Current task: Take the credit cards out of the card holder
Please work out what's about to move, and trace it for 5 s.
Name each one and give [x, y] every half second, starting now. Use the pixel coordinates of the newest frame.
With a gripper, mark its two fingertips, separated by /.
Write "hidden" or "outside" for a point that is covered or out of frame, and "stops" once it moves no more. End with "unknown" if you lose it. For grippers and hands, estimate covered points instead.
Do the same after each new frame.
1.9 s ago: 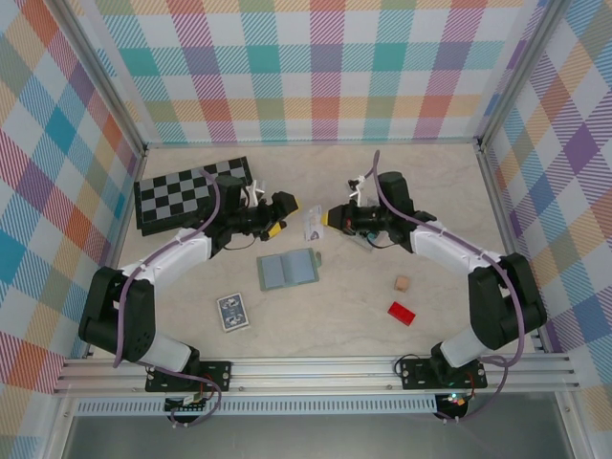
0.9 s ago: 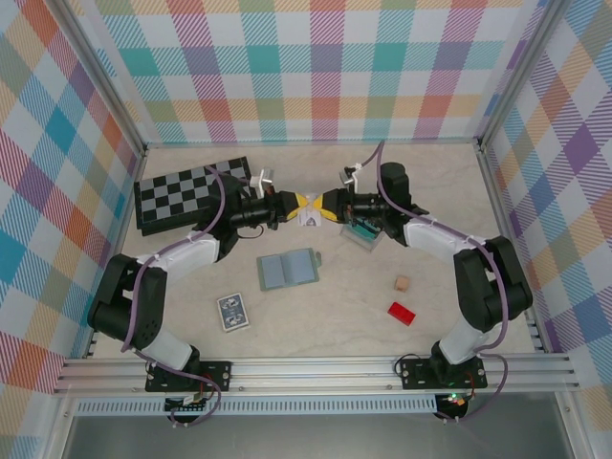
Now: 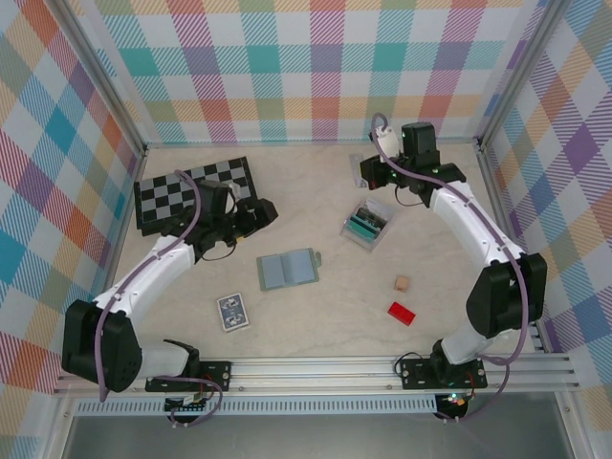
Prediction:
white credit card: [359, 171] [369, 190] [375, 202] [378, 208] [377, 209] [377, 209] hidden [377, 209] stops
robot's left gripper: [248, 228]/[273, 213] [219, 239]/[250, 225] [221, 244]/[251, 229] [222, 244]/[252, 230] [223, 245]/[253, 230] [227, 246]/[257, 231] [241, 257]/[266, 239] [257, 265]/[275, 252] [263, 269]/[276, 261] [261, 272]/[274, 263] [266, 271]/[272, 266]
robot's right gripper: [361, 167]/[361, 167] [370, 187]/[370, 187] [375, 202]/[375, 202] [379, 204]/[379, 204] [378, 204]/[380, 200] [368, 191]/[378, 183] [330, 221]/[341, 216] [298, 253]/[308, 249] [296, 260]/[306, 257] stops

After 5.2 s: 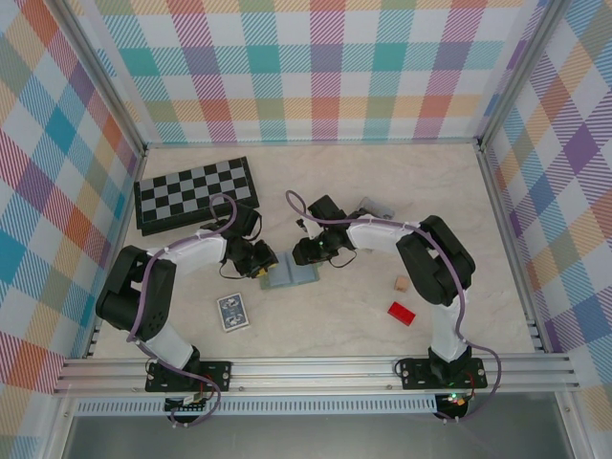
green card holder: [289, 269] [291, 269] [288, 268] [285, 267] [281, 267] [280, 267] [280, 267] [278, 266] stops
robot's left gripper: [268, 270]/[275, 265] [275, 269]/[280, 265] [274, 261]/[275, 260] [271, 261]/[278, 257] [273, 260]/[280, 255] [275, 260]/[281, 256] [275, 260]/[282, 256] [275, 260]/[282, 256] [268, 261]/[279, 254] [263, 258]/[278, 249] [262, 258]/[272, 252]
robot's right gripper: [296, 261]/[305, 259] [297, 261]/[305, 259] [301, 262]/[310, 260] [305, 255]/[315, 252] [301, 255]/[311, 252] [290, 265]/[298, 263] [280, 270]/[290, 268] [282, 269]/[290, 268] [284, 267]/[291, 266] [281, 264]/[289, 263] [279, 267]/[288, 265]

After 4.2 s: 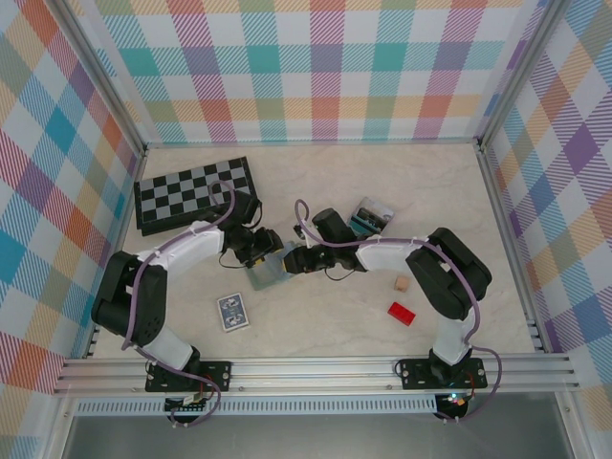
green card holder: [274, 266] [274, 265] [274, 264] [274, 264] [275, 265] [281, 267] [292, 277] stops
black credit card: hidden hidden hidden [270, 269] [268, 271] [273, 273] [281, 280] stops
robot's left gripper: [265, 259]/[279, 250] [262, 258]/[276, 250] [260, 259]/[269, 255] [252, 263]/[262, 258] [240, 264]/[256, 257] [250, 273]/[261, 266] [265, 276]/[271, 271] stops
robot's right gripper: [283, 267]/[291, 265] [280, 266]/[289, 264] [280, 267]/[289, 265] [286, 255]/[298, 252] [276, 257]/[288, 253] [288, 262]/[301, 260] [295, 272]/[308, 273] stops

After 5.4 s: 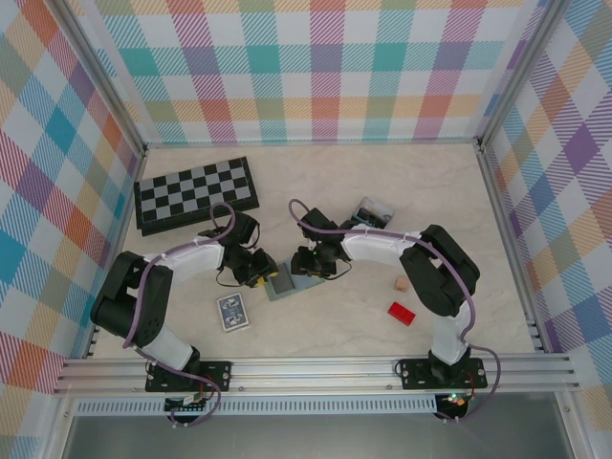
black credit card: [282, 278] [283, 278] [285, 276] [289, 275] [295, 273] [301, 272] stops
robot's left gripper: [267, 280]/[275, 274] [270, 278]/[275, 275] [274, 276]/[280, 272] [283, 268]/[289, 263] [297, 264]/[306, 256] [284, 264]/[289, 259] [283, 269]/[288, 265] [285, 270]/[290, 265] [287, 270]/[292, 266] stops
robot's right gripper: [295, 273]/[308, 274] [295, 273]/[308, 275] [295, 273]/[308, 275] [299, 270]/[312, 272] [311, 256]/[326, 258] [301, 260]/[310, 261] [303, 266]/[312, 267] stops

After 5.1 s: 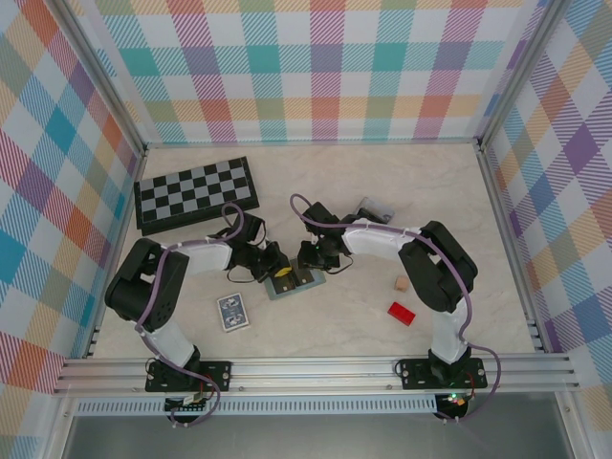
black credit card: [301, 272] [286, 272] [277, 264] [291, 235] [291, 233] [328, 209] [363, 197] [366, 206] [370, 214] stops
robot's left gripper: [289, 269]/[289, 268] [275, 268]/[275, 268] [266, 259]/[266, 259] [279, 229]/[279, 229] [278, 232]/[278, 231] [236, 254]/[260, 237] [222, 255]/[250, 239] [228, 258]/[256, 241] [232, 258]/[259, 240] stops
robot's right gripper: [302, 267]/[311, 267] [303, 265]/[312, 266] [289, 247]/[303, 250] [287, 236]/[298, 243] [294, 232]/[294, 232] [330, 210]/[330, 210] [366, 196]/[366, 196] [366, 205]/[366, 205] [372, 212]/[372, 212] [371, 218]/[375, 214] [370, 193]/[376, 189]

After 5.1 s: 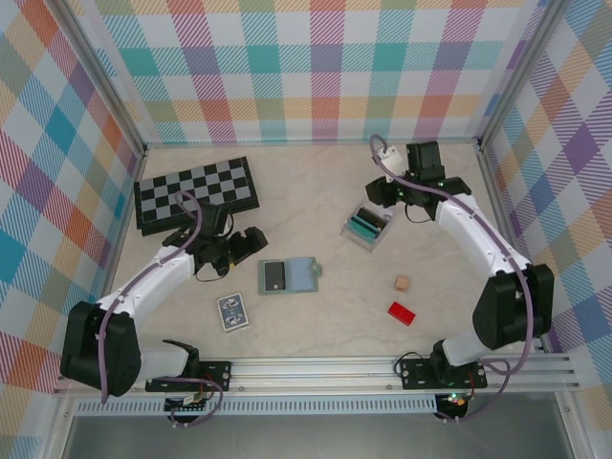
robot's left gripper: [238, 261]/[263, 245] [259, 269]/[272, 260] [265, 269]/[271, 266] [265, 271]/[270, 268] [264, 272]/[269, 269] [263, 273]/[268, 270] [263, 273]/[269, 269] [269, 264]/[274, 261] [268, 274]/[272, 271] stops
robot's right gripper: [367, 190]/[373, 186] [303, 241]/[311, 240] [282, 270]/[289, 271] [283, 273]/[287, 273] [282, 275]/[286, 276] [283, 276]/[284, 276] [290, 276]/[290, 276] stops

